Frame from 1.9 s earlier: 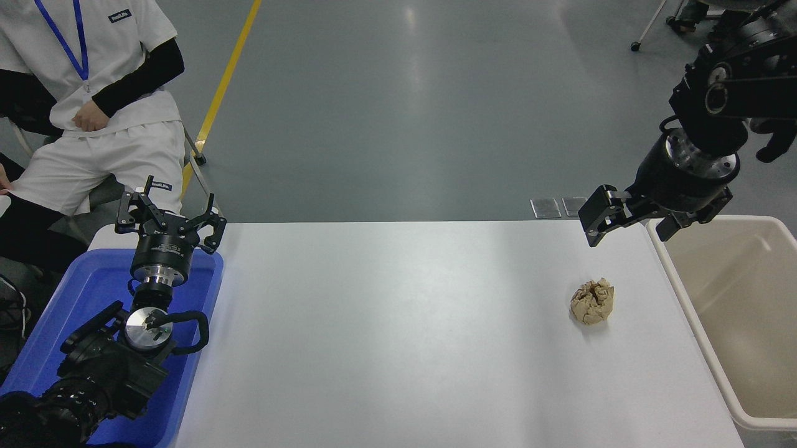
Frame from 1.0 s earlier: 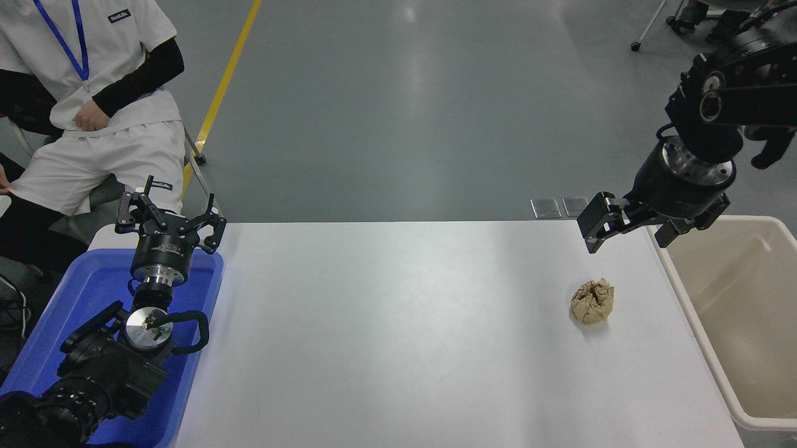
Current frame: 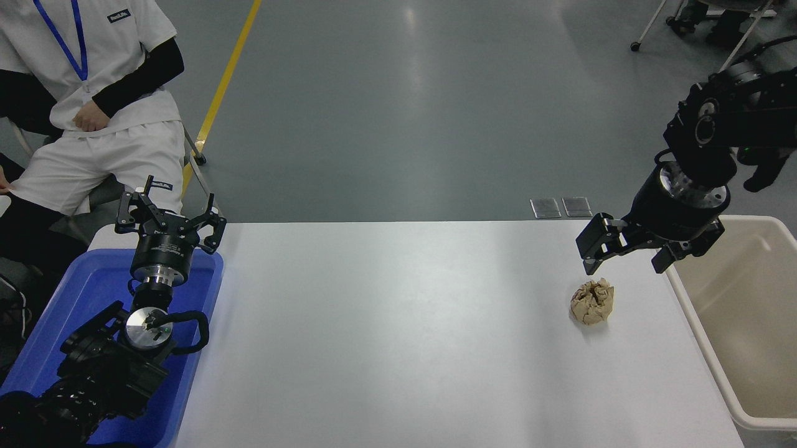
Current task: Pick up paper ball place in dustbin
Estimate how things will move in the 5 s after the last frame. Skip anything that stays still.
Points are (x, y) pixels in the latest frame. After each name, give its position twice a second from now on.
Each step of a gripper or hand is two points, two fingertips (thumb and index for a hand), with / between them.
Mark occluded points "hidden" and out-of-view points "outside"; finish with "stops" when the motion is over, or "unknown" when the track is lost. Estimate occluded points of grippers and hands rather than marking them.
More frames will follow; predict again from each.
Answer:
robot's right gripper: (590, 268)/(654, 267) (592, 300)/(653, 302) (587, 295)/(644, 296) (584, 287)/(637, 289) (584, 282)/(634, 286) (581, 281)/(630, 288) (580, 287)/(628, 295) (576, 295)/(623, 303) (575, 295)/(609, 303) (582, 306)/(582, 306) (582, 300)/(582, 300)

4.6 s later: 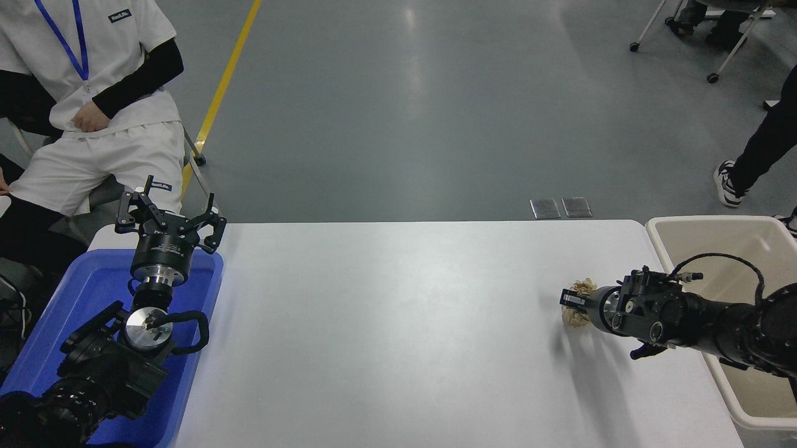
crumpled brown paper ball: (582, 304) (585, 296) (604, 289) (625, 280) (666, 230) (706, 203) (764, 212) hidden hidden (796, 314) (785, 313)
human hand on the right: (73, 117)/(78, 127) (73, 117)/(78, 127) (73, 116)/(78, 126) (72, 116)/(78, 126) (73, 116)/(78, 126) (73, 116)/(78, 126) (73, 116)/(78, 126) (73, 117)/(78, 127) (71, 117)/(77, 127) (57, 116)/(57, 130) (13, 108)/(12, 123)
robot's right gripper: (579, 307)/(579, 307) (585, 297)/(585, 297) (605, 285)/(605, 285) (627, 276)/(627, 276) (677, 215)/(677, 215) (698, 191)/(698, 191) (772, 207)/(772, 207) outside outside outside (793, 313)/(793, 313)

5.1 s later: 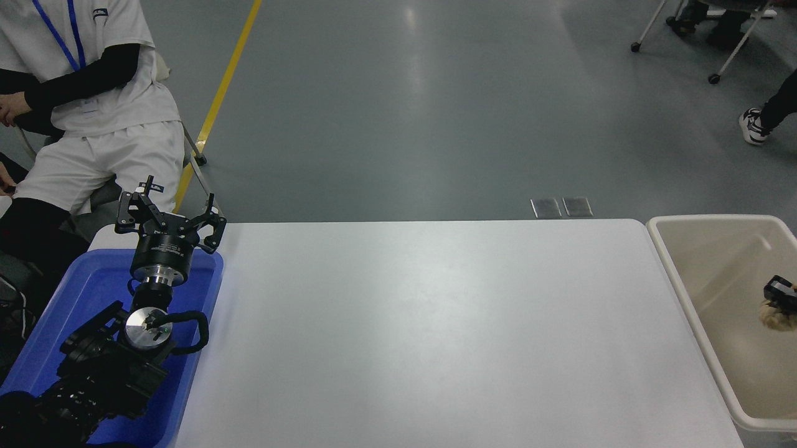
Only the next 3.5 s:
crumpled brown paper ball: (782, 312) (777, 302) (778, 297) (751, 321) hidden hidden hidden hidden
human hand on the right: (0, 106)/(0, 121) outside (0, 127)/(0, 141) (64, 161)/(64, 178) (119, 201)/(122, 216) (131, 214)/(137, 229) outside (98, 221)/(106, 234)
human hand on the left: (16, 185)/(7, 193) (17, 185)/(9, 194) (16, 184)/(9, 193) (15, 176)/(10, 188) (9, 154)/(4, 163) outside outside outside
robot's right gripper: (788, 309)/(788, 309) (778, 296)/(778, 296) (788, 298)/(788, 298) (783, 274)/outside (789, 261)/outside (763, 246)/(781, 293) (716, 198)/(702, 245) (655, 150)/(622, 190)

